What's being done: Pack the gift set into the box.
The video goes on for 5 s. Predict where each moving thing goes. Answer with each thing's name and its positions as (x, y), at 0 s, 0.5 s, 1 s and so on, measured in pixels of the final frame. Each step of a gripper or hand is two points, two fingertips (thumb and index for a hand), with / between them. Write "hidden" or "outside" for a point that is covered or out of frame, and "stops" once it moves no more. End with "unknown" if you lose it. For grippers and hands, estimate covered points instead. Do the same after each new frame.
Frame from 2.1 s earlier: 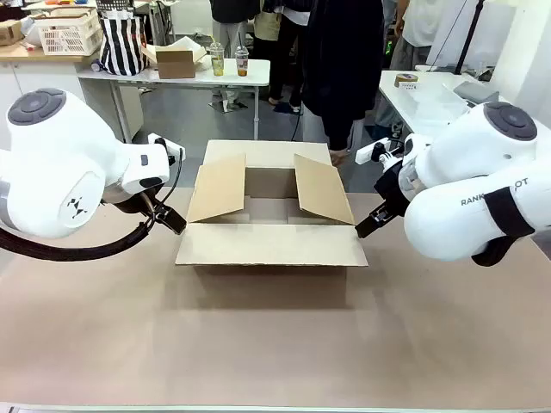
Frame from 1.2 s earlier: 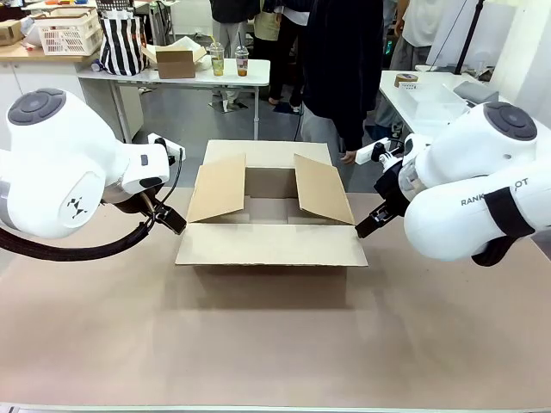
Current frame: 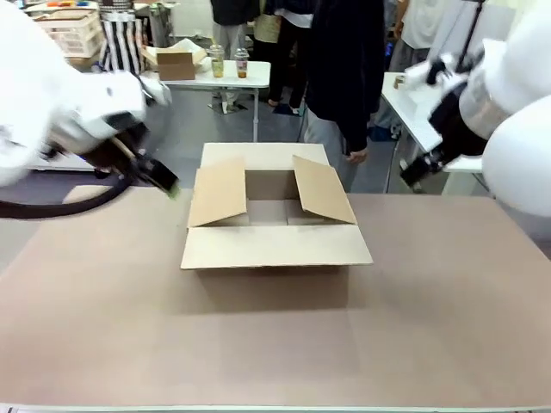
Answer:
white digital clock: hidden hidden hidden (474, 112) (474, 112) (479, 106) (464, 96) (430, 94) (424, 100) hidden hidden
hand on the left: (348, 158)/(357, 163) (348, 157)/(356, 162) (349, 157)/(358, 161) (441, 105)/(433, 114) (480, 107)/(485, 111) (489, 102)/(493, 109) (471, 93)/(476, 100) (431, 93)/(436, 97) (430, 95)/(435, 96) (442, 88)/(447, 86) (422, 102)/(419, 109)
robot's left gripper: (177, 196)/(142, 179) (179, 202)/(145, 185) (129, 133)/(120, 152) (48, 115)/(47, 155) (65, 115)/(63, 153) (157, 101)/(132, 136) (279, 142)/(232, 156) (281, 151)/(234, 162) (277, 171)/(233, 168) (272, 185)/(235, 170) (258, 192)/(223, 175)
robot's right gripper: (447, 163)/(408, 184) (446, 168)/(407, 188) (501, 147)/(474, 125) outside outside stops

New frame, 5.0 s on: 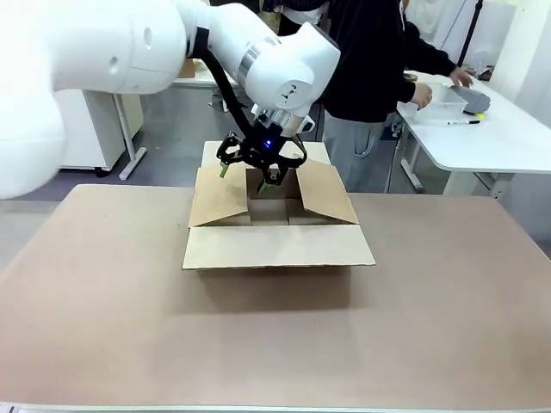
grey CAMPUS zipper pouch: (471, 99) (470, 89) hidden hidden (437, 102) (437, 102) hidden (437, 97) (437, 97) (437, 97) hidden
white marker with black cap: (464, 122) (464, 122) (464, 122) (464, 122) (464, 122) (464, 122) (461, 124) (451, 130) hidden hidden hidden
hand on the left: (422, 102)/(419, 109) (419, 102)/(415, 109) (428, 78)/(429, 83) (436, 72)/(442, 75) (445, 92)/(453, 94) (448, 101)/(455, 104) (450, 125)/(460, 128) (436, 131)/(446, 134) outside outside outside
hand on the right: (458, 86)/(468, 87) (461, 89)/(474, 78) (436, 63)/(451, 63) (422, 47)/(437, 53) outside outside outside (412, 79)/(417, 83) outside outside (473, 102)/(483, 106)
robot's left gripper: (258, 192)/(223, 175) (244, 191)/(210, 175) (220, 169)/(182, 153) (199, 168)/(157, 160) (198, 168)/(156, 174) (183, 171)/(145, 187) (174, 169)/(145, 192) stops
robot's right gripper: outside outside outside outside outside outside outside outside (417, 155)/(379, 142) (369, 141)/(327, 153) (357, 146)/(316, 156)

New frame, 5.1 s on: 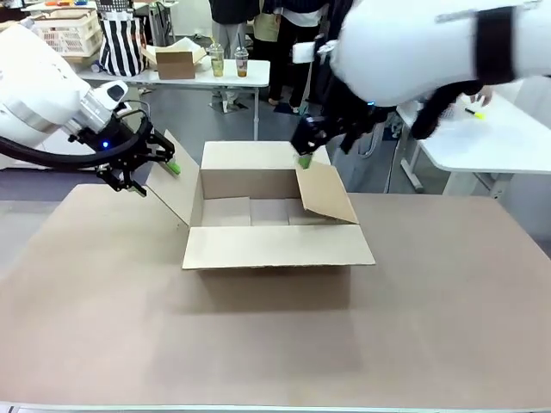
hand on the right: (473, 102)/(483, 106) (477, 120)/(486, 121) outside outside outside outside outside outside outside outside outside
robot's right gripper: (339, 154)/(300, 165) (322, 178)/(284, 191) (340, 185)/(302, 199) (346, 170)/(309, 185) (378, 162)/(335, 169) (371, 181)/(330, 183) (325, 172)/(287, 176) (321, 177)/(286, 189) (339, 171)/(305, 187) (369, 161)/(331, 175) (378, 174)/(339, 181)

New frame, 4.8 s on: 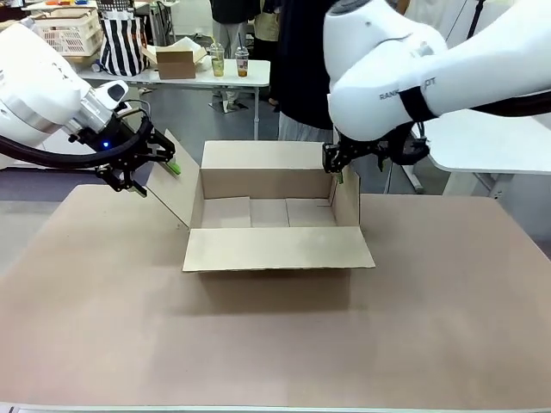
white plastic basket: hidden (358, 127) (337, 130) (314, 124) (290, 117) (267, 111) (270, 114) (273, 136) (275, 180) (273, 210) (272, 212)
grey CAMPUS zipper pouch: hidden hidden (339, 132) (317, 124) (294, 117) (272, 110) (276, 114) (278, 137) (281, 185) (280, 222) (280, 223)
hand on the left: outside (331, 124)/(328, 131) (291, 120)/(290, 128) (265, 112)/(264, 121) (239, 104)/(237, 114) (214, 96)/(211, 107) (218, 99)/(214, 110) (217, 122)/(209, 130) (216, 166)/(204, 174) (216, 194)/(205, 209) outside
hand on the right: outside outside outside outside outside (314, 94)/(321, 102) (321, 97)/(326, 105) (327, 120)/(334, 127) (329, 160)/(342, 170) (325, 187)/(339, 201) outside
robot's right gripper: (380, 169)/(341, 179) (378, 174)/(340, 182) (395, 171)/(355, 172) (410, 180)/(374, 170) (395, 188)/(373, 165) stops

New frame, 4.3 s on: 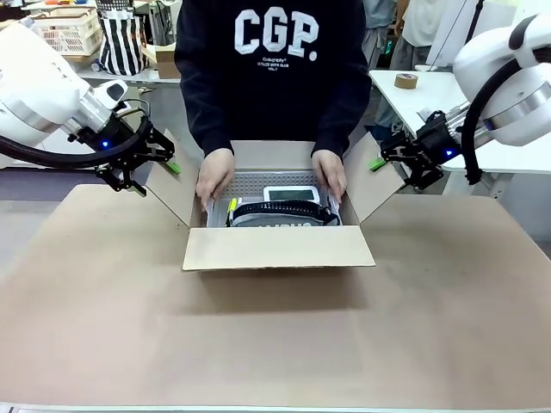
hand on the left: (216, 194)/(205, 209) outside outside outside outside outside outside outside outside (190, 176)/(171, 183) (202, 171)/(197, 179)
hand on the right: (325, 187)/(339, 201) outside outside outside outside outside outside outside outside (350, 175)/(368, 183) (332, 169)/(336, 177)
robot's left gripper: (177, 171)/(145, 192) (177, 171)/(145, 192) (177, 171)/(145, 192) (177, 171)/(145, 192) (177, 171)/(145, 192) (177, 171)/(145, 192) (177, 171)/(145, 192) (163, 119)/(133, 146) (23, 128)/(44, 170) (53, 115)/(60, 153) (51, 116)/(58, 153)
robot's right gripper: (395, 190)/(372, 168) (395, 190)/(372, 168) (395, 190)/(372, 168) (395, 190)/(372, 168) (395, 190)/(372, 168) (395, 190)/(372, 168) (395, 190)/(372, 168) (406, 151)/(387, 122) (505, 137)/(535, 75) (478, 129)/(494, 70) (481, 128)/(498, 70)

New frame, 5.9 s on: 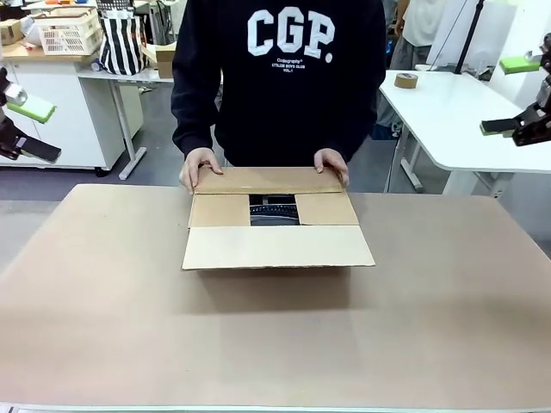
brown cardboard box: (275, 218) (275, 218) (275, 218) (275, 218) (276, 219) (277, 220) (276, 231) (274, 247) stops
hand on the left: (221, 173)/(195, 186) (237, 175)/(218, 189) (254, 177)/(241, 193) (258, 176)/(244, 192) (254, 171)/(233, 187) (251, 167)/(221, 183) (249, 175)/(216, 188) (247, 188)/(215, 197) stops
hand on the right: (319, 171)/(344, 184) (302, 169)/(323, 182) (285, 167)/(302, 180) (280, 165)/(296, 179) (282, 164)/(299, 179) (285, 162)/(303, 179) (291, 173)/(311, 187) (298, 189)/(319, 199) stops

